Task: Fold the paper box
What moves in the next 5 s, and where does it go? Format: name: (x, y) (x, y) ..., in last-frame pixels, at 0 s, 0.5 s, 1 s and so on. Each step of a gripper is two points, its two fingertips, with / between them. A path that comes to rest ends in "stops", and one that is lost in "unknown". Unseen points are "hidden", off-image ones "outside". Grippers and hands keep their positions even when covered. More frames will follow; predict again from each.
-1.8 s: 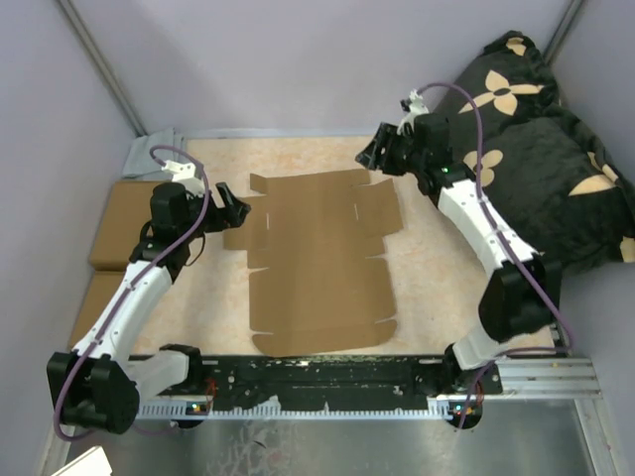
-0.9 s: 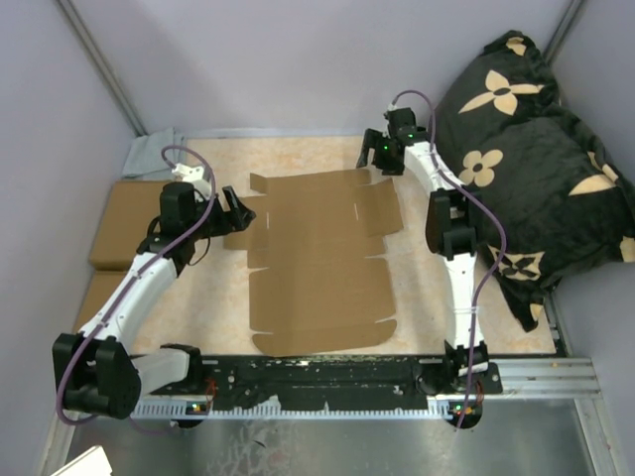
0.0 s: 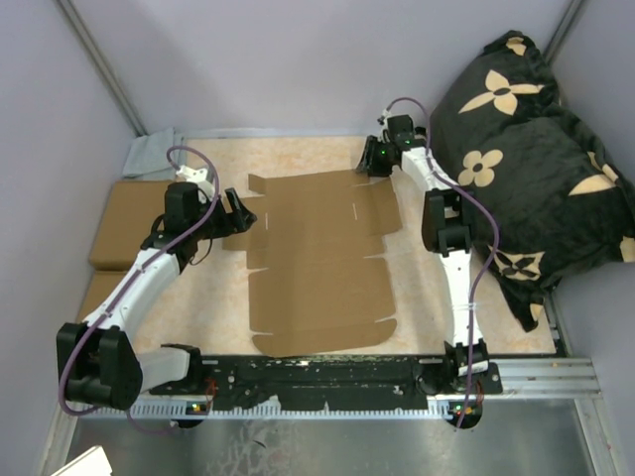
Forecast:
brown cardboard box blank: (317, 258) (316, 259) (316, 259) (316, 259) (316, 259) (315, 260) (326, 273) (330, 278) stops
robot's left gripper: (231, 222)/(255, 217) (232, 223)/(255, 218) (233, 216)/(257, 208) (237, 192)/(259, 184) (242, 195)/(258, 191) (260, 185)/(260, 185) (277, 195)/(277, 195) (278, 204)/(287, 203) (279, 196)/(288, 195) (293, 184)/(302, 182) (294, 195)/(303, 194)
robot's right gripper: (355, 174)/(364, 176) (350, 180)/(357, 181) (346, 183)/(353, 182) (350, 176)/(359, 175) (349, 170)/(357, 169) (353, 173)/(353, 173) (370, 188)/(370, 187) (364, 194)/(374, 193) (360, 188)/(370, 187) (348, 185)/(358, 185) (345, 193)/(355, 192)

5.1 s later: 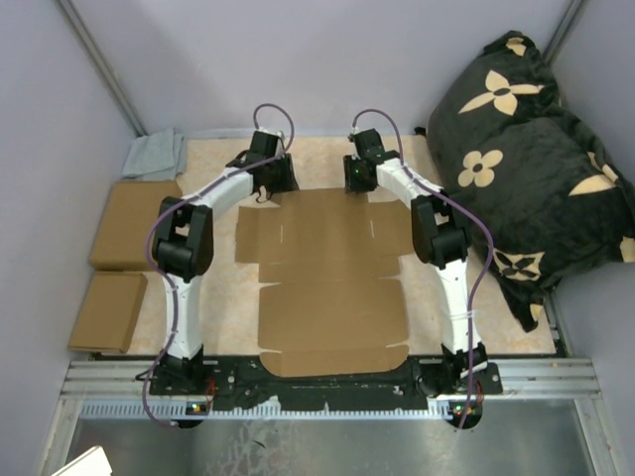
robot's left gripper: (286, 188)/(295, 187) (240, 190)/(247, 187) (280, 197)/(287, 196) (291, 194)/(297, 193) (272, 178)/(284, 176) (244, 272)/(266, 265) (249, 265)/(269, 258) (251, 272)/(271, 264) (260, 269)/(273, 264) (266, 260)/(278, 255) (279, 261)/(291, 257)
robot's right gripper: (345, 193)/(355, 192) (346, 193)/(355, 192) (346, 193)/(355, 192) (346, 192)/(355, 192) (354, 186)/(368, 186) (381, 249)/(405, 251) (380, 270)/(401, 273) (377, 268)/(397, 272) (377, 268)/(396, 272) (374, 264)/(392, 267) (366, 255)/(384, 257)

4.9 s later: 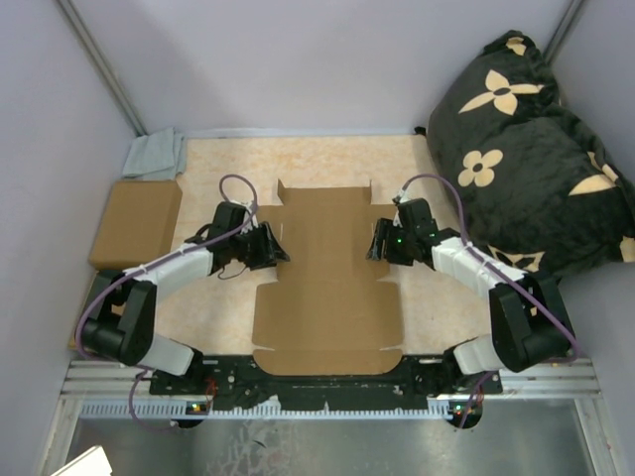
brown cardboard box blank: (327, 276) (327, 276) (327, 273) (327, 272) (327, 272) (328, 272) (329, 273) (326, 262) (324, 269) (322, 272) (323, 279)
robot's left gripper: (278, 263)/(289, 258) (291, 261)/(302, 257) (295, 263)/(306, 259) (284, 207)/(301, 203) (258, 174)/(273, 170) (269, 183)/(281, 180) (280, 185)/(280, 185) (270, 167)/(270, 167) (268, 184)/(268, 184) (267, 185)/(267, 185) (269, 198)/(269, 198)
robot's right gripper: (368, 256)/(386, 259) (354, 262)/(372, 264) (348, 261)/(365, 263) (350, 202)/(371, 202) (362, 179)/(382, 179) (364, 181)/(376, 181) (370, 185)/(370, 185) (370, 181)/(391, 181) (381, 191)/(403, 189) (383, 211)/(399, 209) (382, 201)/(397, 199)

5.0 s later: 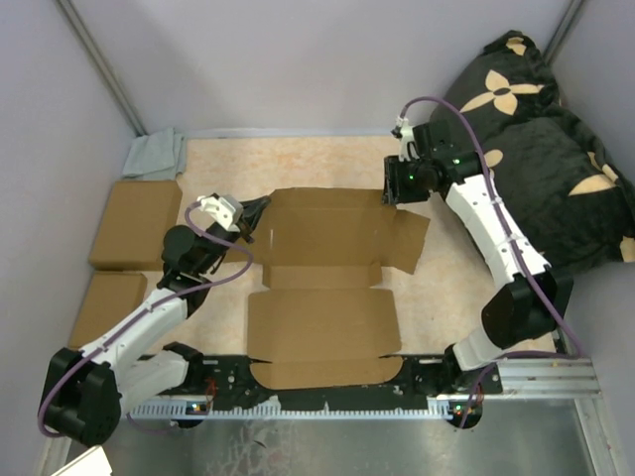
brown cardboard box blank: (323, 280) (322, 285) (323, 281) (322, 281) (323, 294) (330, 301) (328, 285) (328, 279) (328, 279) (328, 279) (332, 273)
robot's left gripper: (269, 198)/(269, 198) (263, 190)/(272, 198) (251, 180)/(264, 188) (265, 194)/(278, 198) (277, 198)/(290, 201) (282, 187)/(294, 192) (280, 181)/(292, 189) (279, 194)/(295, 201) (226, 204)/(245, 197) (244, 223)/(253, 219) (259, 203)/(259, 203)
robot's right gripper: (383, 202)/(396, 200) (381, 215)/(382, 215) (384, 213)/(384, 213) (364, 204)/(365, 204) (364, 215)/(364, 215) (371, 221)/(371, 221) (370, 208)/(372, 207) (366, 214)/(369, 214) (362, 213)/(378, 210) (368, 224)/(385, 221) (367, 218)/(391, 215)

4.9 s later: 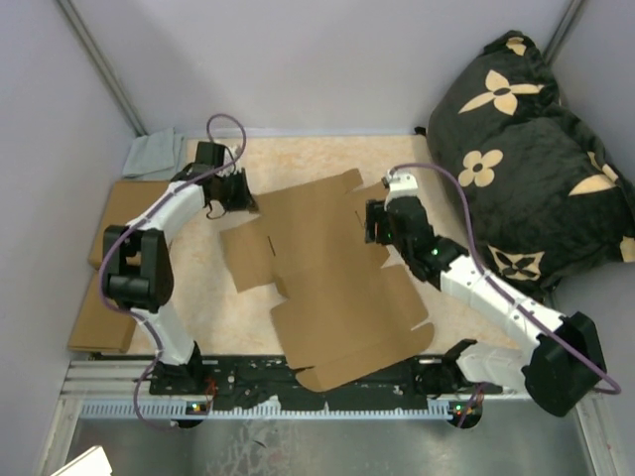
brown cardboard box blank: (331, 276) (332, 255) (327, 259) (327, 258) (332, 265) (340, 282) (346, 286) stops
robot's left gripper: (258, 208)/(258, 208) (276, 186)/(276, 186) (271, 188)/(271, 188) (273, 191)/(273, 191) (273, 191)/(275, 193) (271, 196)/(278, 200) (270, 221)/(275, 223) (281, 222)/(286, 224) (286, 227)/(290, 229) (282, 223)/(286, 224) (288, 223)/(288, 223)
robot's right gripper: (368, 221)/(391, 218) (381, 197)/(409, 193) (393, 206)/(420, 200) (394, 189)/(410, 186) (393, 193)/(393, 193) (390, 209)/(390, 209) (398, 211)/(398, 211) stops

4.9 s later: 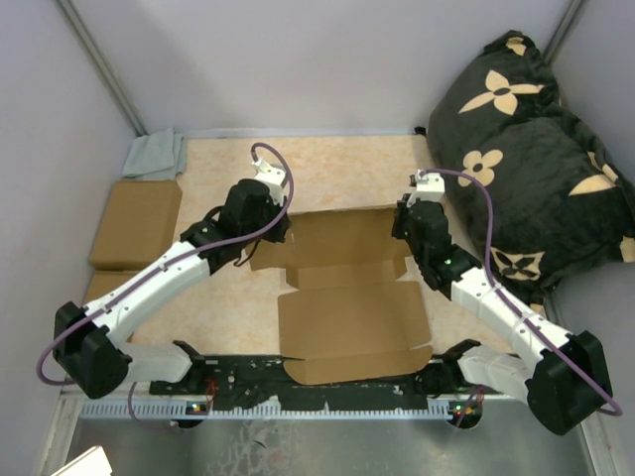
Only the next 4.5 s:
brown cardboard box blank: (347, 285) (333, 287) (318, 289) (306, 291) (299, 293) (298, 293) (298, 293) (298, 294) (301, 295) (305, 293)
robot's left gripper: (288, 222)/(289, 223) (276, 227)/(276, 227) (262, 227)/(262, 227) (249, 235)/(249, 235) (247, 237)/(247, 237) (250, 231)/(250, 231) (250, 233)/(250, 233) (250, 234)/(250, 234) (251, 239)/(251, 239) (250, 246)/(250, 246)
robot's right gripper: (397, 210)/(397, 210) (384, 216)/(407, 217) (406, 207)/(431, 208) (405, 207)/(428, 208) (391, 231)/(410, 230) (379, 251)/(395, 249) (361, 257)/(376, 251) (353, 261)/(371, 251) (346, 265)/(359, 258) (351, 256)/(363, 251)

